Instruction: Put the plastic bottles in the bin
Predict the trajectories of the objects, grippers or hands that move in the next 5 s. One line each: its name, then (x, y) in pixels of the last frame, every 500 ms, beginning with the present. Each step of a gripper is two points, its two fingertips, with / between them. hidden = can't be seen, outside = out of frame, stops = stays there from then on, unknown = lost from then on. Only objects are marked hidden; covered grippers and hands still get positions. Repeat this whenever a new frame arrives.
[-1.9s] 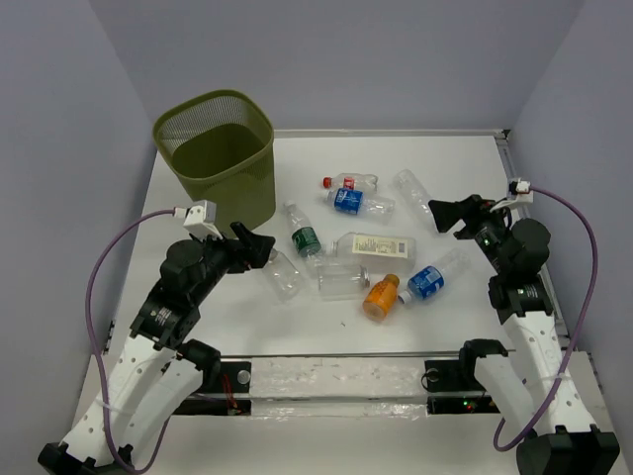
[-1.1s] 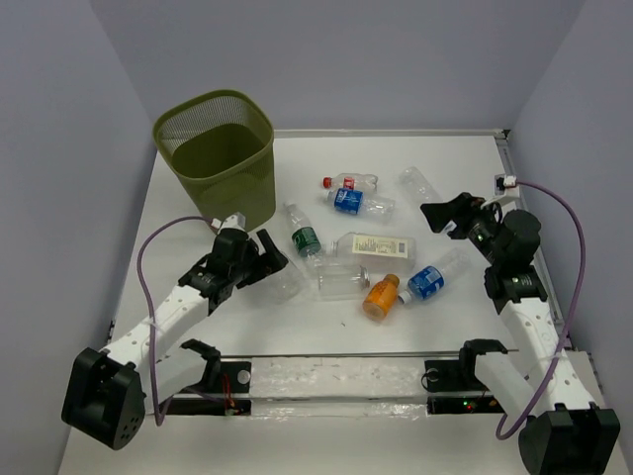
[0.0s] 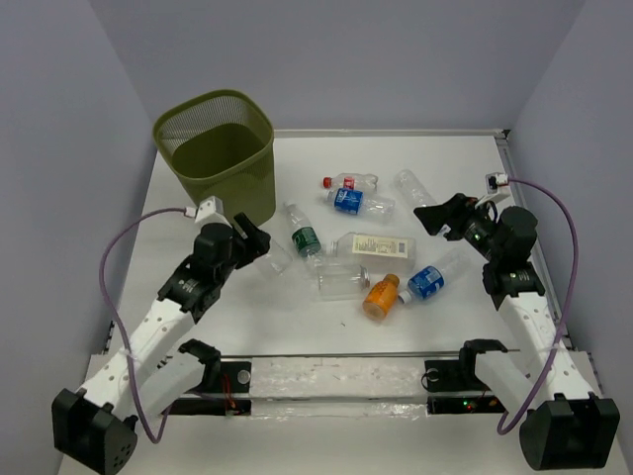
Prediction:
clear plastic jar: (266, 248) (222, 120) hidden hidden hidden hidden hidden hidden hidden hidden hidden
green-label bottle: (305, 238) (305, 238) (305, 238) (305, 238) (305, 238) (310, 235) (303, 160) (252, 103) (229, 143) (224, 165) (224, 177)
robot's left gripper: (243, 245)/(266, 234) (181, 114)/(212, 95) (179, 118)/(215, 101) (197, 188)/(233, 184) (216, 234)/(248, 235) (222, 235)/(254, 239) (218, 235)/(250, 236) (219, 234)/(251, 235) (229, 235)/(259, 235) (288, 253)/(315, 252) (332, 253)/(361, 272)
robot's right gripper: (414, 209)/(433, 209) (410, 211)/(428, 210) (376, 227)/(393, 221) (306, 240)/(330, 227) (291, 231)/(317, 220) (298, 228)/(312, 223) (298, 148)/(316, 145) (234, 83)/(251, 77) (232, 126)/(260, 113) (363, 181)/(388, 176) (381, 233)/(407, 229)

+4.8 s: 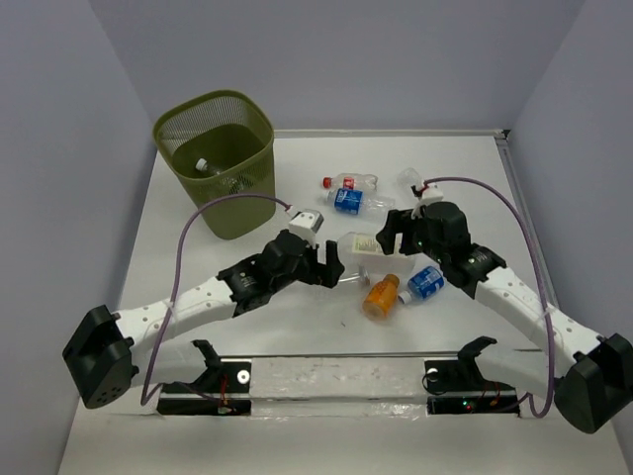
clear plastic jar with silver rim: (342, 283) (342, 283) (342, 283) (342, 282) (337, 269) (305, 201) (232, 123) (193, 98) hidden hidden hidden
clear unlabelled bottle: (421, 198) (421, 198) (421, 198) (421, 198) (422, 198) (425, 198) (431, 193) (400, 170) (326, 129) (239, 112) hidden
robot's left gripper: (313, 257)/(343, 267) (331, 260)/(355, 283) (332, 265)/(354, 290) (333, 275)/(352, 296) (321, 269)/(345, 289) (286, 205)/(317, 216) (208, 117)/(243, 108) (187, 118)/(218, 103) (181, 127)/(217, 113) (221, 225)/(250, 222) (256, 248)/(280, 250)
robot's right gripper: (377, 234)/(403, 230) (391, 232)/(418, 229) (391, 235)/(418, 232) (383, 238)/(412, 237) (402, 188)/(434, 190) (398, 190)/(427, 184) (414, 184)/(428, 180) (424, 133)/(442, 131) (320, 115)/(336, 107) (215, 78)/(231, 66) (220, 138)/(246, 121)

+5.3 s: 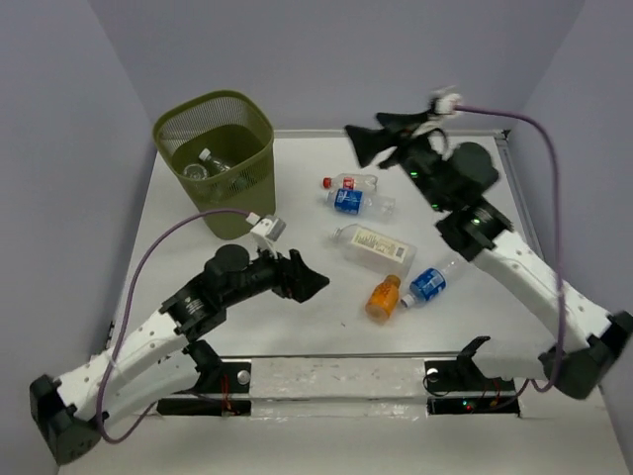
orange bottle: (383, 298) (386, 298) (387, 298) (387, 298) (372, 278) (341, 172) (225, 92) (231, 150) (241, 170) (241, 170) (240, 175)
blue-label bottle: (437, 279) (437, 279) (437, 279) (436, 279) (439, 275) (450, 263) (446, 252) (400, 206) (304, 131) (247, 92) (243, 154)
robot's left gripper: (304, 266)/(327, 277) (364, 283)/(390, 304) (370, 288)/(396, 308) (368, 296)/(387, 311) (362, 296)/(380, 313) (352, 201)/(375, 212) (202, 98)/(230, 88) (200, 128)/(233, 114) (216, 186)/(247, 184) (250, 248)/(275, 253) (269, 257)/(291, 257)
robot's right gripper: (342, 125)/(371, 114) (412, 218)/(443, 225) (436, 253)/(465, 271) (438, 262)/(465, 283) (445, 258)/(462, 277) (457, 248)/(472, 264) (455, 227)/(471, 239) (423, 178)/(440, 185) (296, 103)/(317, 98) (234, 69)/(255, 62) (233, 132)/(262, 113)

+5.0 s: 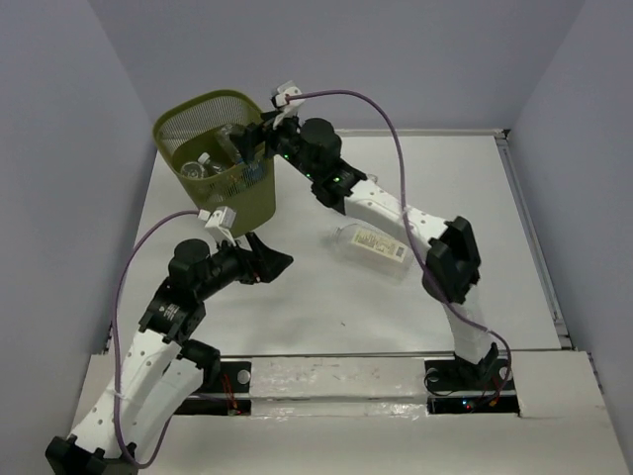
large cream-label bottle: (374, 248) (374, 248) (374, 248) (371, 249) (322, 189) (226, 96) (215, 112) (218, 149) (218, 158) stops
robot's left gripper: (269, 257)/(292, 257) (308, 266)/(333, 262) (297, 243)/(324, 241) (271, 231)/(302, 233) (225, 221)/(260, 221) (176, 212)/(211, 208) (187, 217)/(221, 214) (235, 211)/(267, 212) (314, 224)/(343, 218) (338, 211)/(362, 195) (335, 205)/(355, 184)
robot's right gripper: (233, 132)/(262, 114) (362, 189)/(393, 181) (369, 247)/(395, 231) (358, 257)/(377, 239) (316, 198)/(335, 179) (209, 109)/(229, 88) (200, 113)/(222, 94) (236, 124)/(262, 105) (395, 145)/(411, 147) (401, 173)/(416, 176) (392, 177)/(408, 179)

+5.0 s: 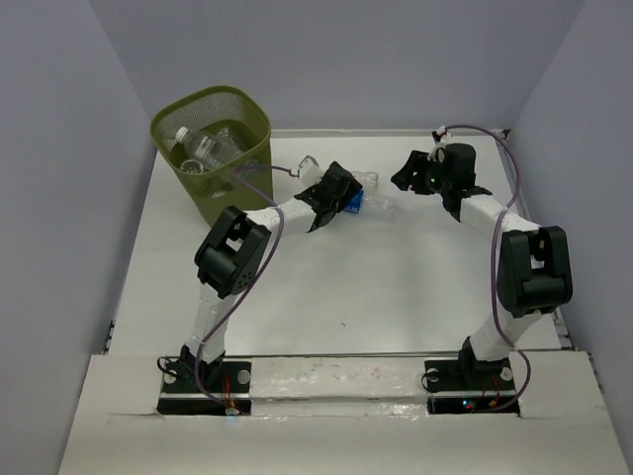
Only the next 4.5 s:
blue-label bottle: (362, 204) (360, 207) (354, 226) (346, 214) (292, 178) (230, 138) (205, 144) (204, 152) stops
small red-cap bottle: (352, 182) (352, 182) (352, 182) (352, 183) (348, 176) (343, 165) (300, 134) (240, 104) (236, 132) (240, 141)
robot's left gripper: (335, 204)/(355, 183) (337, 207)/(354, 189) (331, 223)/(348, 208) (320, 210)/(342, 199) (234, 140)/(256, 124) (155, 108)/(178, 84) (160, 133)/(191, 108) (150, 179)/(182, 159) (156, 186)/(190, 169) (192, 183)/(226, 180)
robot's right gripper: (392, 178)/(407, 180) (390, 178)/(406, 179) (383, 164)/(406, 157) (353, 182)/(368, 161) (347, 197)/(358, 178) (346, 198)/(356, 186) (300, 155)/(312, 139) (226, 109)/(242, 94) (219, 122)/(246, 100) (321, 161)/(354, 144)

